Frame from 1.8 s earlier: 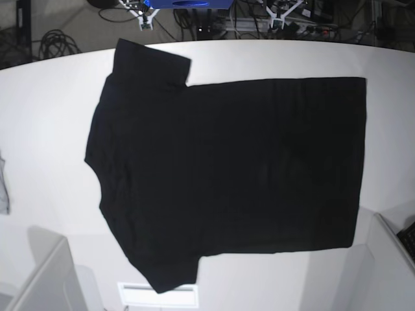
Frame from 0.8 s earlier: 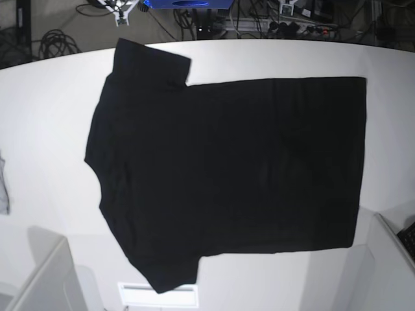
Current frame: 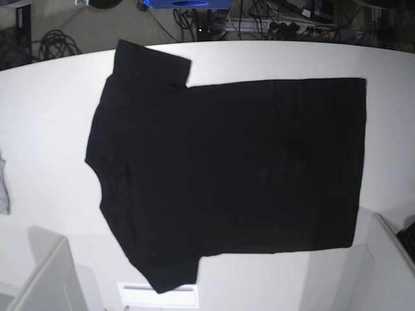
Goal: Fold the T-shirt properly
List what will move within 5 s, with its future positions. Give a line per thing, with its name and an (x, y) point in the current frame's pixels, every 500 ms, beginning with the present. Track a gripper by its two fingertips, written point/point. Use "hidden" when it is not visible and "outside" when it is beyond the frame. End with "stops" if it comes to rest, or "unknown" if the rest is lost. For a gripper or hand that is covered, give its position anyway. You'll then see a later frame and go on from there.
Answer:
black T-shirt: (219, 166) (219, 166) (219, 166) (219, 166) (219, 166) (219, 166) (219, 166) (219, 166) (219, 166) (219, 166) (218, 157)
robot's left gripper: outside (356, 19)/(356, 19) (365, 53)/(365, 53) (365, 59)/(365, 59) (376, 59)/(358, 63) (378, 54)/(363, 60) (384, 69)/(372, 75) (384, 74)/(373, 82) (363, 87)/(351, 95) (356, 90)/(355, 90) (355, 80)/(355, 80)
robot's right gripper: outside (57, 26)/(57, 26) (65, 76)/(65, 76) (85, 83)/(68, 82) (100, 83)/(85, 81) (113, 83)/(100, 80) (127, 83)/(114, 82) (123, 77)/(123, 77) (122, 77)/(122, 77) (120, 76)/(120, 76) (116, 67)/(116, 67)

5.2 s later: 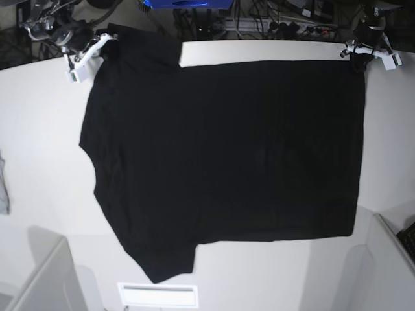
black T-shirt: (217, 152) (217, 143) (217, 143) (217, 146) (217, 154) (217, 160) (219, 165) (219, 168) (220, 171) (221, 173) (221, 174)
robot's left gripper: (355, 76)/(355, 76) (355, 63)/(354, 63) (355, 79)/(355, 79) (356, 89)/(356, 90) (358, 103)/(357, 103) (360, 109)/(360, 109) (363, 120)/(362, 120) (363, 125)/(363, 126) (365, 139)/(365, 140) (364, 143)/(363, 144) (361, 150)/(360, 151)
robot's right gripper: (114, 61)/(114, 61) (112, 52)/(112, 52) (107, 72)/(107, 72) (105, 90)/(105, 90) (103, 109)/(103, 109) (112, 122)/(112, 122) (115, 138)/(115, 138) (117, 151)/(116, 151) (121, 161)/(120, 161) (130, 167)/(130, 166) (131, 169)/(130, 169)

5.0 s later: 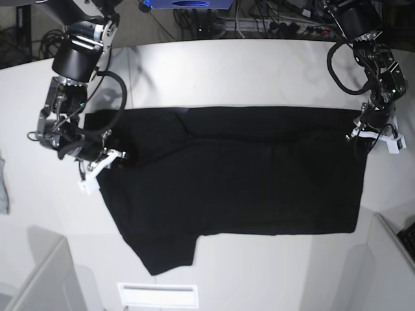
black T-shirt: (221, 174) (221, 174) (221, 174) (221, 174) (221, 174) (221, 174) (221, 174) (221, 173) (222, 168) (222, 157) (218, 143)
robot's left gripper: (361, 150)/(360, 151) (371, 166)/(357, 176) (396, 136)/(383, 152) (383, 104)/(369, 117) (378, 106)/(367, 120) (377, 116)/(365, 131) (362, 126)/(354, 135) (357, 127)/(356, 128) (360, 118)/(359, 119) (360, 107)/(359, 108) (361, 91)/(360, 92)
robot's right gripper: (131, 169)/(130, 169) (126, 181)/(116, 175) (79, 165)/(71, 156) (88, 125)/(84, 113) (91, 129)/(87, 114) (92, 131)/(89, 116) (92, 134)/(89, 119) (90, 123)/(90, 121) (89, 119)/(89, 118) (89, 108)/(89, 107) (87, 93)/(87, 92)

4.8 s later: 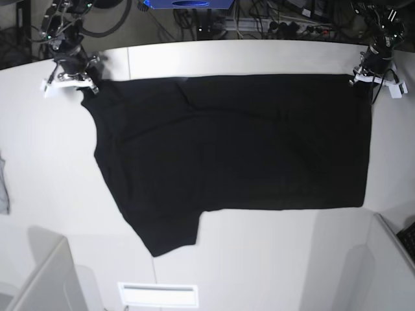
black T-shirt: (222, 148) (213, 135) (213, 125) (213, 121) stops
robot's left gripper: (362, 96)/(361, 97) (355, 86)/(353, 86) (353, 73)/(352, 74) (353, 70)/(352, 70) (364, 70)/(345, 78) (409, 91)/(386, 102) outside/(406, 148) (409, 164)/(381, 170) (398, 177)/(370, 182) (395, 166)/(368, 172) (390, 158)/(364, 165)
robot's right gripper: (88, 98)/(88, 97) (78, 81)/(78, 80) (77, 72)/(76, 71) (73, 72)/(73, 71) (70, 78)/(63, 67) (42, 107)/(35, 96) (62, 143)/(54, 133) (89, 192)/(75, 184) (112, 216)/(96, 208) (122, 207)/(105, 202) (119, 201)/(118, 201)

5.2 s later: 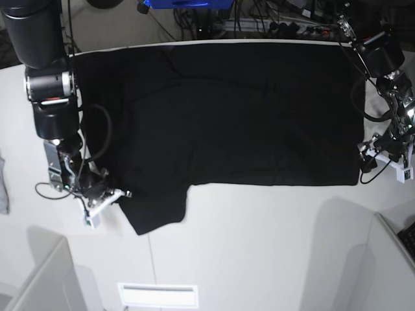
black T-shirt: (213, 121) (213, 121) (213, 121) (213, 121) (213, 120) (213, 119) (213, 119) (214, 119) (214, 119) (214, 115) (215, 108)
robot's left gripper: (388, 164)/(363, 172) (369, 177)/(342, 182) (359, 184)/(333, 191) (347, 184)/(346, 185) (347, 182)/(346, 183) (350, 183)/(349, 183) (354, 187)/(353, 187) (361, 187)/(360, 187) (363, 184)/(362, 184) (358, 171)/(357, 171) (367, 164)/(365, 164)
robot's right gripper: (119, 201)/(118, 201) (119, 200)/(119, 200) (119, 199)/(119, 199) (119, 199)/(119, 199) (120, 200)/(119, 200) (123, 199)/(122, 199) (118, 201)/(118, 201) (110, 203)/(110, 203) (106, 196)/(105, 196) (100, 189)/(99, 189) (96, 183)/(95, 183)

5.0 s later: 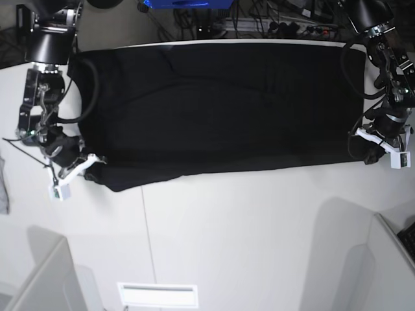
black T-shirt: (215, 108) (216, 103) (217, 99) (217, 95) (217, 92) (217, 89) (217, 86) (217, 86) (217, 87) (217, 90) (217, 93)
robot's left gripper: (367, 164)/(365, 164) (365, 158)/(364, 158) (363, 153)/(362, 153) (366, 150)/(365, 150) (365, 140)/(364, 140) (364, 136)/(363, 136) (363, 130)/(362, 130) (368, 127)/(367, 127) (379, 127)/(359, 125) (357, 120)/(357, 120) (343, 107)/(343, 107)
robot's right gripper: (96, 183)/(95, 183) (83, 171)/(83, 171) (82, 162)/(81, 162) (82, 152)/(81, 152) (84, 137)/(84, 137) (74, 124)/(73, 124) (88, 104)/(87, 103) (88, 102)/(87, 102) (82, 103)/(69, 99) (100, 110)/(99, 110) (97, 105)/(96, 105)

